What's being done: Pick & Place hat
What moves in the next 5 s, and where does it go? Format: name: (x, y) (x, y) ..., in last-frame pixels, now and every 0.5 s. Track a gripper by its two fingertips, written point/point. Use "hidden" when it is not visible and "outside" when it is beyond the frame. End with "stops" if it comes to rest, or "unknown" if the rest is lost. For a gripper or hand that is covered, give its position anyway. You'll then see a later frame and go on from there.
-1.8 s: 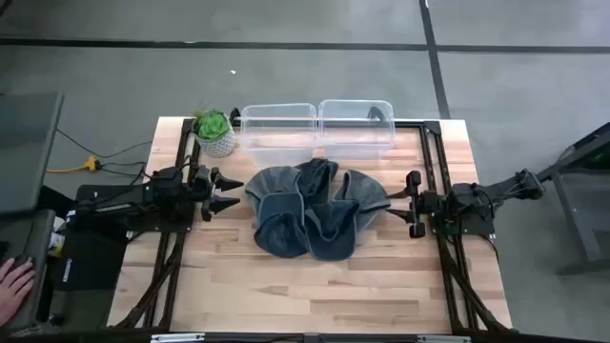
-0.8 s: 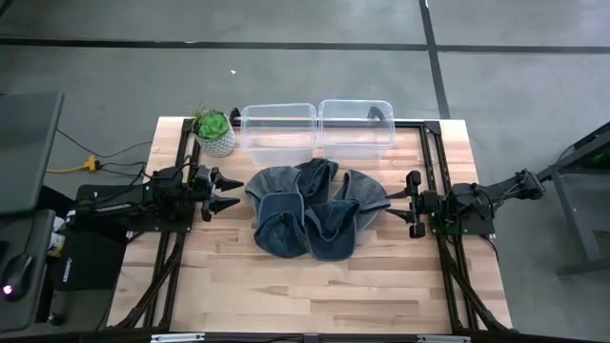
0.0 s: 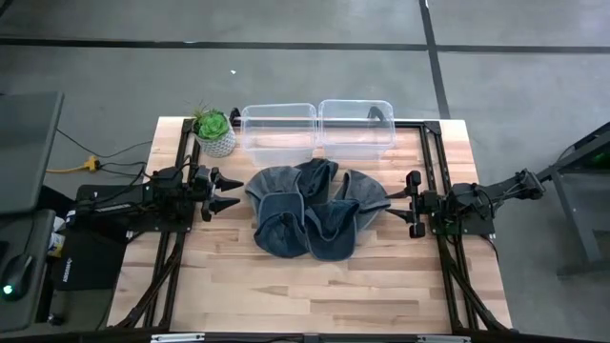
robot's left gripper: (242, 188)/(240, 201) (242, 187)/(239, 199) (244, 191)/(244, 195) (242, 204)/(246, 204) (247, 202)/(257, 202) (260, 212)/(273, 211) (264, 217)/(278, 216) (270, 216)/(283, 214) (271, 218)/(284, 217) (275, 213)/(288, 212) (277, 210)/(290, 210)

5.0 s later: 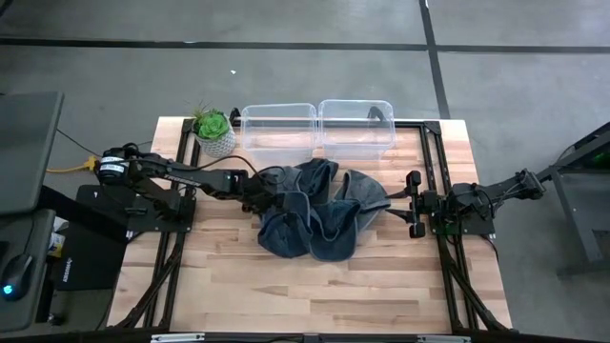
blue denim cap: (285, 225) (286, 226) (288, 227) (290, 227) (292, 228) (284, 223) (280, 216) (277, 194) (273, 144) (272, 108) (280, 114)
robot's left gripper: (277, 210)/(290, 210) (276, 213)/(289, 212) (281, 219)/(292, 219) (286, 220)/(286, 220) (287, 220)/(287, 220) (280, 216)/(280, 216) (276, 208)/(276, 208) (273, 199)/(273, 199) (262, 126)/(262, 126) (266, 104)/(266, 104) (277, 114)/(277, 114)

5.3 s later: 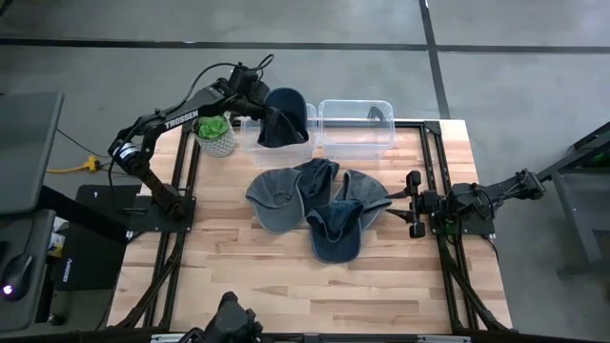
blue denim cap: (284, 119) (283, 133) stops
robot's left gripper: (278, 115)/(278, 115) (274, 113)/(279, 116) (275, 99)/(283, 105) (282, 115)/(289, 122) (293, 154)/(297, 164) (304, 188)/(309, 198) (301, 204)/(310, 207) (305, 210)/(314, 215) (307, 215)/(317, 217) (312, 217)/(322, 217) (315, 223)/(325, 222)

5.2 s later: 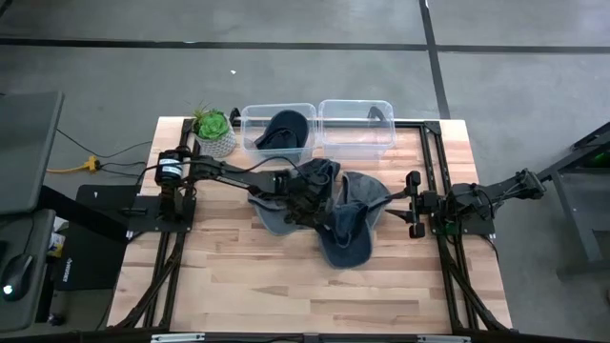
blue denim cap: (344, 235) (348, 236) (344, 237) (340, 238) (337, 238) (337, 236) (337, 234) (337, 234) (337, 235) (330, 232) (324, 229)
robot's left gripper: (319, 229)/(329, 227) (321, 231)/(330, 229) (325, 231)/(325, 231) (311, 235)/(311, 235) (315, 228)/(315, 228) (318, 219)/(318, 219) (319, 219)/(319, 219) (318, 219)/(318, 219) (317, 223)/(317, 223) (314, 219)/(314, 219) (313, 212)/(313, 212)
robot's right gripper: (384, 209)/(384, 198) (384, 209)/(384, 198) (384, 209)/(384, 198) (384, 207)/(384, 196) (383, 201)/(385, 190) (386, 211)/(383, 203) (386, 200)/(384, 195) (377, 205)/(377, 197) (351, 210)/(351, 200) (332, 212)/(329, 199) (334, 200)/(331, 187)

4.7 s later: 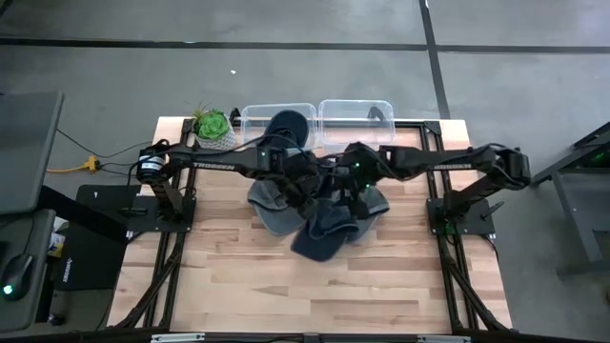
blue denim cap: (325, 231) (323, 228) (322, 229) (319, 232) (316, 234) (314, 235) (309, 227) (312, 228) (314, 228) (318, 224) (323, 212)
robot's left gripper: (312, 214)/(312, 214) (312, 212)/(312, 212) (310, 214)/(310, 214) (306, 217)/(306, 217) (303, 221)/(303, 221) (302, 221)/(302, 221) (303, 216)/(303, 216) (307, 215)/(307, 215) (307, 217)/(307, 217) (301, 216)/(301, 216) (283, 185)/(283, 185)
robot's right gripper: (332, 204)/(328, 191) (334, 200)/(331, 187) (325, 204)/(321, 192) (324, 209)/(318, 197) (331, 210)/(324, 199) (331, 211)/(324, 200) (327, 220)/(319, 209) (324, 223)/(319, 215) (322, 219)/(322, 219) (326, 213)/(326, 213) (327, 202)/(327, 202)

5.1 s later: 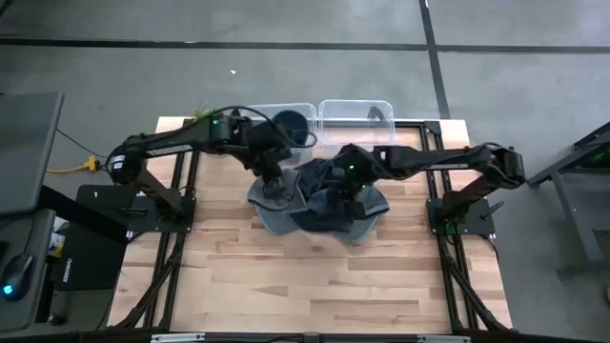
blue denim cap: (324, 210) (323, 185) (347, 157) (348, 144) (349, 131) (350, 131) (349, 129) (349, 126) (348, 124) (347, 117) (326, 108)
robot's left gripper: (281, 178)/(281, 178) (290, 171)/(291, 174) (301, 153)/(306, 165) (323, 142)/(329, 155) (333, 131)/(339, 144) (337, 126)/(342, 139) (342, 135)/(342, 136) (341, 136)/(341, 136) (341, 136)/(341, 136) (340, 134)/(340, 134) (313, 128)/(313, 128)
robot's right gripper: (328, 198)/(328, 198) (339, 171)/(339, 171) (353, 137)/(353, 137) (365, 108)/(365, 108) (357, 105)/(357, 105) (358, 107)/(358, 107) (358, 108)/(358, 108) (359, 110)/(359, 110) (360, 111)/(364, 100) (379, 90)/(387, 72) (399, 99)/(410, 83)

